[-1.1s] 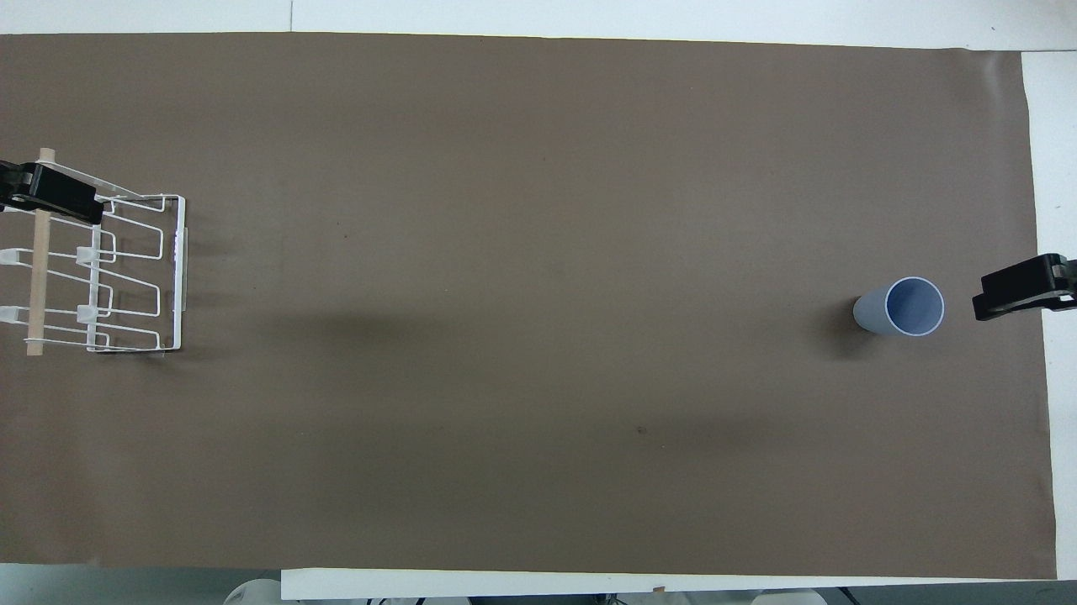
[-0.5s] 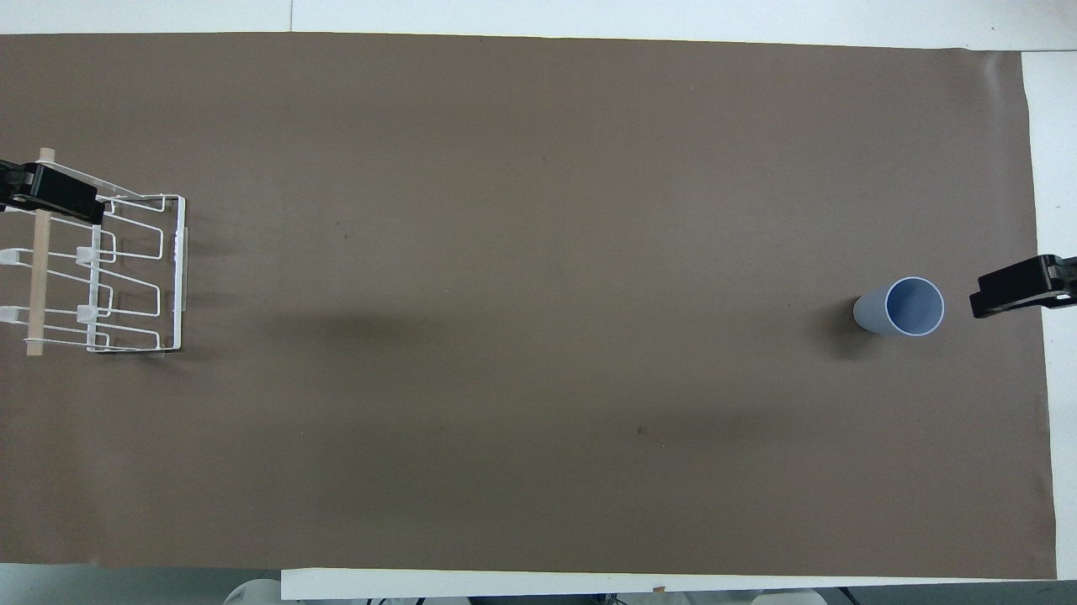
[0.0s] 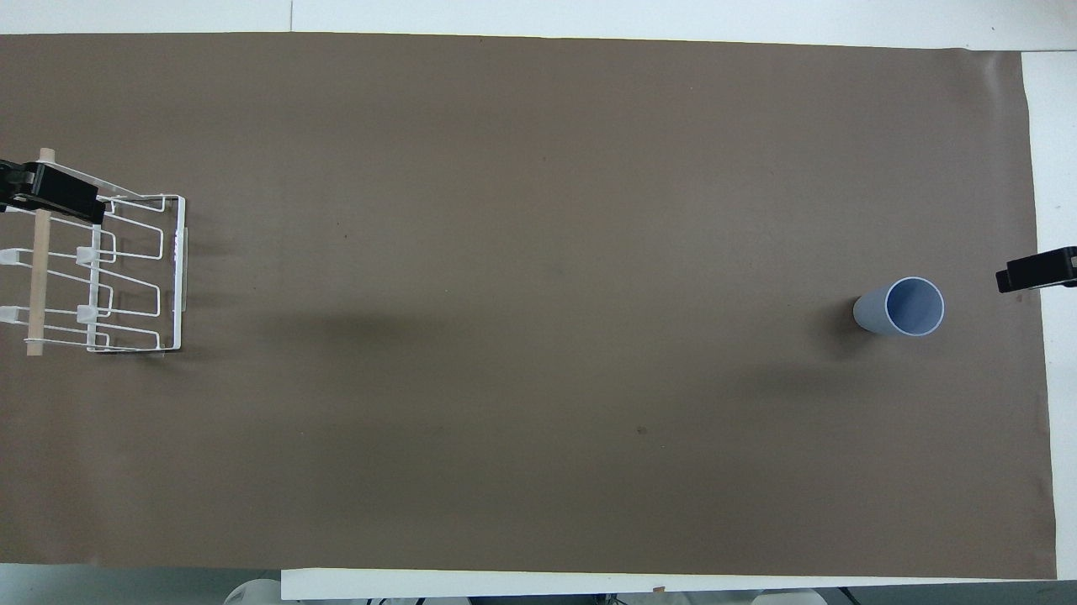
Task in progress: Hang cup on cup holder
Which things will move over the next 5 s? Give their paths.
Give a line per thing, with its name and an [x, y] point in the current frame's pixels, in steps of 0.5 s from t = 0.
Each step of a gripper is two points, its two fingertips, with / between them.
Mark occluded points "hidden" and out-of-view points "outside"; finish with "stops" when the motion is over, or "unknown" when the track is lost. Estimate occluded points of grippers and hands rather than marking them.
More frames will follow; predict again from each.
light blue plastic cup: [899, 308] [899, 308] [899, 308] [898, 313] [869, 315] [765, 302] [641, 300] [520, 306] [458, 321] [442, 329] [442, 329]
robot's left gripper: [89, 211]/outside [94, 214]/[4, 204] [113, 236]/[25, 228] [112, 235]/[22, 230] [116, 226]/[25, 233] [173, 184]/[97, 232] [264, 173]/[241, 258] [335, 205]/[338, 292] [402, 250]/[399, 340] [420, 279]/[415, 363] [420, 296]/[415, 365]
robot's right gripper: outside/[1005, 281] [1000, 296]/[935, 303] [957, 304]/[904, 310] [923, 313]/[904, 316] [906, 314]/[903, 314] [786, 303]/[784, 303] [650, 309]/[648, 308] [538, 319]/[536, 317] [477, 337]/[475, 336] [460, 343]/[457, 342] [461, 342]/[458, 341]

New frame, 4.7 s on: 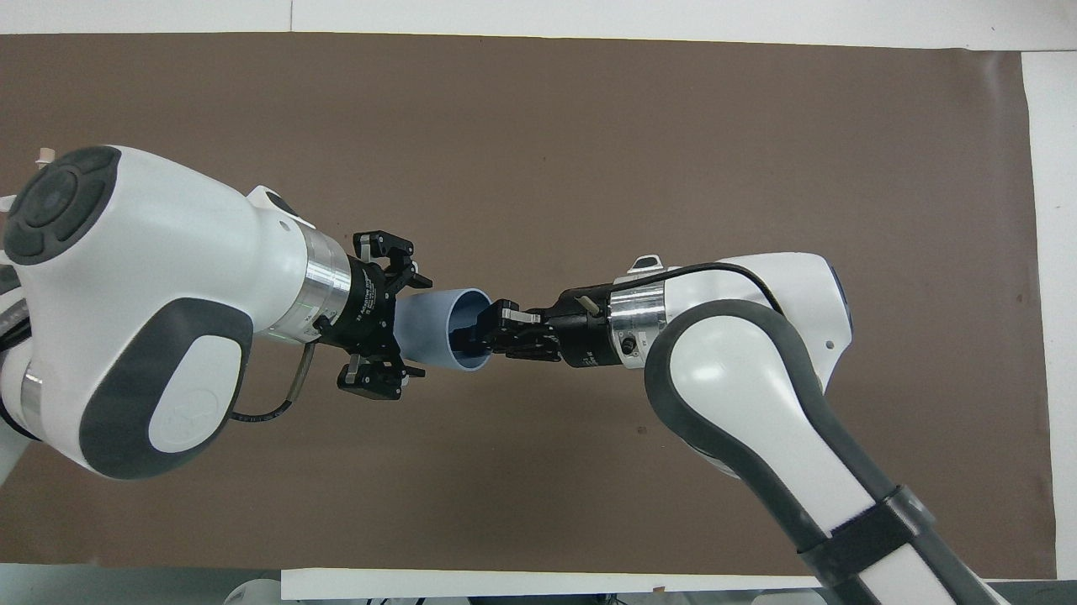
light blue plastic cup: [443, 329] [441, 329] [437, 328] [390, 306] [283, 277] hidden hidden [56, 142] [43, 153] [56, 170] hidden
robot's left gripper: [420, 284]/[414, 365] [421, 300]/[416, 358] [421, 301]/[413, 359] [378, 274]/[370, 331] [239, 237]/[225, 291] [161, 195]/[136, 243] [78, 147]/[52, 197] [35, 107]/[15, 160] [15, 123]/outside [26, 148]/[14, 200] [27, 138]/[9, 208]
robot's right gripper: [461, 342]/[458, 341] [460, 343]/[457, 342] [469, 339]/[457, 333] [595, 283]/[560, 254] [806, 266]/[757, 253] [953, 263]/[879, 264] outside/[1059, 288] outside/[1052, 296] outside/[1056, 296] outside/[1061, 290] outside/[1056, 285]

